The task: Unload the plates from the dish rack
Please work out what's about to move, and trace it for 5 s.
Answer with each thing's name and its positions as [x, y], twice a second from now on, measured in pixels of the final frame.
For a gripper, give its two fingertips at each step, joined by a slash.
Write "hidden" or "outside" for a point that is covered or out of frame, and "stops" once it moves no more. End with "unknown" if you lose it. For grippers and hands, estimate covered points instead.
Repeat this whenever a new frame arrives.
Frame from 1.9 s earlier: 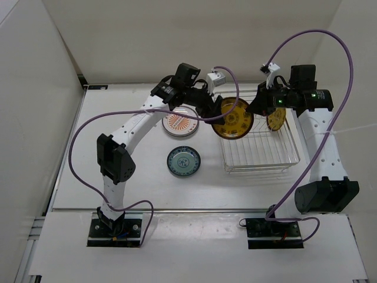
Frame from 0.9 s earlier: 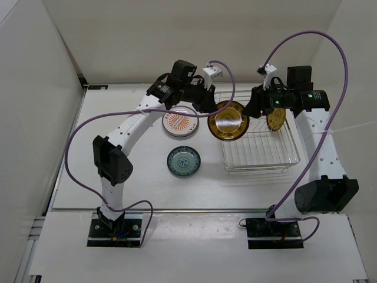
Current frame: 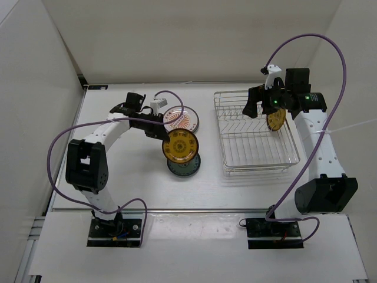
yellow patterned plate: [180, 146] [182, 151] [182, 157] stops
yellow patterned plate: [276, 117] [276, 117] [276, 117] [276, 117] [276, 117] [276, 117] [276, 117] [276, 116] [278, 114] [281, 113] [284, 92]
robot's left gripper: [170, 140]/[170, 140] [172, 145]/[172, 145] [172, 151]/[173, 151] [172, 153]/[174, 153] [168, 150]/[177, 150] [160, 135]/[173, 139] [128, 113]/[147, 117] [124, 115]/[143, 120] [126, 117]/[144, 121] stops
robot's right gripper: [244, 111]/[261, 105] [244, 111]/[262, 105] [245, 110]/[263, 103] [245, 110]/[263, 103] [245, 110]/[262, 103] [254, 108]/[274, 102] [274, 103]/[289, 99] [281, 106]/[289, 104] [287, 107]/[287, 107] [291, 106]/[291, 106] [303, 85]/[303, 85]

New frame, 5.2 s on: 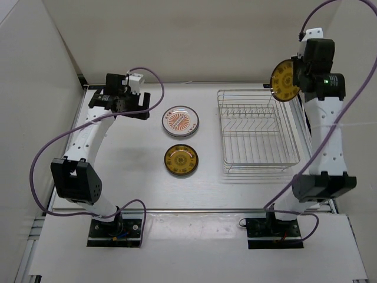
yellow patterned plate: [286, 80] [243, 105] [226, 116] [223, 118] [222, 119] [223, 119] [212, 126] [178, 146] [177, 151] [179, 153] [180, 154]
robot's left gripper: [131, 111]/[149, 115] [181, 95]/[192, 106] [204, 105]/[214, 114] [206, 102]/[212, 108] [210, 106]/[210, 106] [211, 108]/[214, 110] [211, 110]/[211, 110] [167, 139]/[167, 139] [167, 146]/[167, 146] [170, 145]/[170, 145] [172, 146]/[173, 147]
robot's right gripper: [304, 77]/[304, 77] [252, 103]/[252, 103] [241, 106]/[241, 106] [237, 107]/[237, 107] [237, 109]/[237, 109] [238, 108]/[238, 108] [236, 110]/[241, 107] [245, 111]/[261, 106] stops

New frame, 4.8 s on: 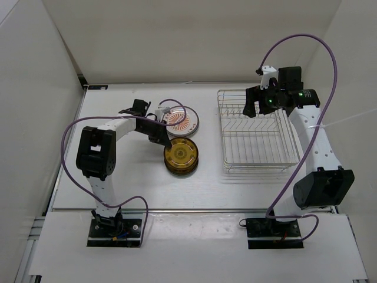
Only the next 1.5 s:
robot's left gripper: [171, 146]/[172, 146] [170, 148]/[173, 148] [167, 143]/[177, 148] [132, 116]/[149, 120]
robot's right gripper: [244, 112]/[260, 107] [244, 113]/[261, 108] [243, 114]/[259, 108] [258, 111]/[279, 108]

